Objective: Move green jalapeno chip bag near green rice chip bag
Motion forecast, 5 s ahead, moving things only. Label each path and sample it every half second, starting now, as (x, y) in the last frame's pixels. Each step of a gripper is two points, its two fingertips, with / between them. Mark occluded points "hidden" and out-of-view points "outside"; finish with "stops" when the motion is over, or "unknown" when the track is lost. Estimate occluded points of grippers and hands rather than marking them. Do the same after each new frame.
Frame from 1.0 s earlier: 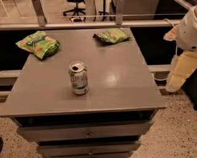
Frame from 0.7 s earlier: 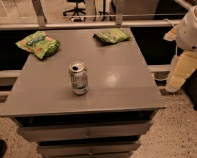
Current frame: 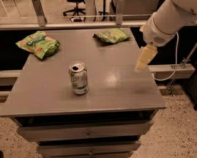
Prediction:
green jalapeno chip bag: (112, 36) (112, 36) (112, 36) (112, 36) (112, 36) (112, 36) (112, 36) (112, 36) (110, 37) (106, 35) (100, 30)
robot gripper: (137, 71)/(140, 30) (125, 57)/(132, 27) (117, 49)/(126, 25) (111, 45)/(122, 25) (108, 44)/(121, 25) (104, 43)/(119, 25) (99, 44)/(115, 27) (96, 44)/(109, 31) (99, 42)/(104, 35) (100, 35)/(102, 31) (95, 27)/(97, 24)

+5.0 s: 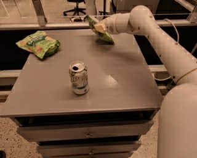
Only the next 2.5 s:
green jalapeno chip bag: (100, 30) (88, 31) (78, 35) (75, 39) (74, 43) (74, 42)
robot gripper: (95, 27)/(97, 24) (83, 27)/(85, 24) (72, 31)/(74, 29) (67, 37)/(71, 30) (63, 45)/(72, 29) (74, 46)/(87, 24)

